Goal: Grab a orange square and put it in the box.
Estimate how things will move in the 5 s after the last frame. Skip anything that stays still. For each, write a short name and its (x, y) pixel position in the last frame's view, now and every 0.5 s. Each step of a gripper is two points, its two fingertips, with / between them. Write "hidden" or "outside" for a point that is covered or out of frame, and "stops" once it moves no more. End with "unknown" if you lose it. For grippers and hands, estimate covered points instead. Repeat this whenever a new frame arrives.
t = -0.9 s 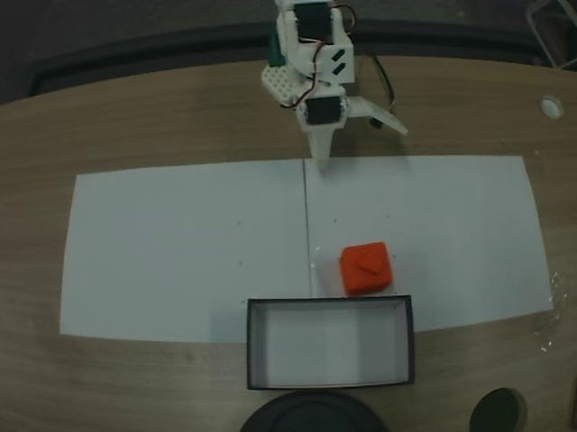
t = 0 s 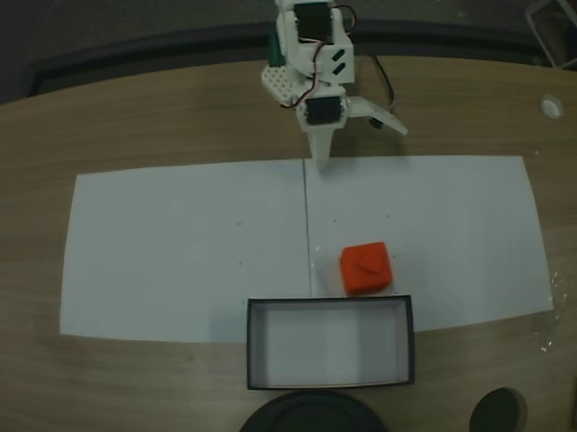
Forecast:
orange cube: (366, 268) (366, 268) (366, 268) (366, 268) (366, 268) (366, 268) (365, 266) (363, 259) (356, 273) (340, 317) (340, 339)
gripper: (325, 185)/(325, 185) (323, 182)/(323, 182) (390, 161)/(375, 161) (381, 246)/(367, 213) (378, 264)/(364, 226) (376, 272)/(363, 232) (376, 275)/(364, 236) (380, 281)/(374, 263) (395, 274)/(386, 256) (372, 346)/(366, 326) (350, 363)/(344, 321)

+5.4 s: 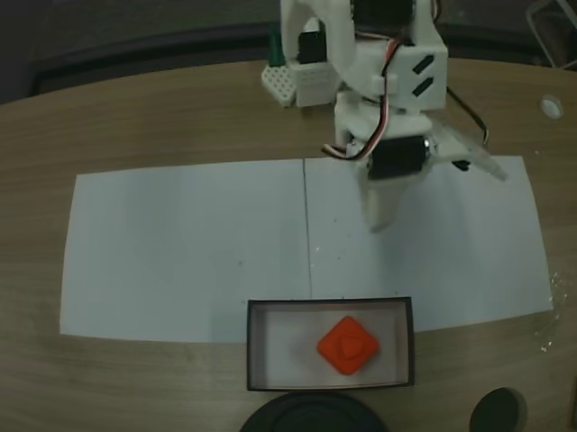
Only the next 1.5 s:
gripper: (391, 277)/(390, 276) (388, 72)/(388, 72) (341, 106)/(341, 106) (330, 142)/(330, 142)

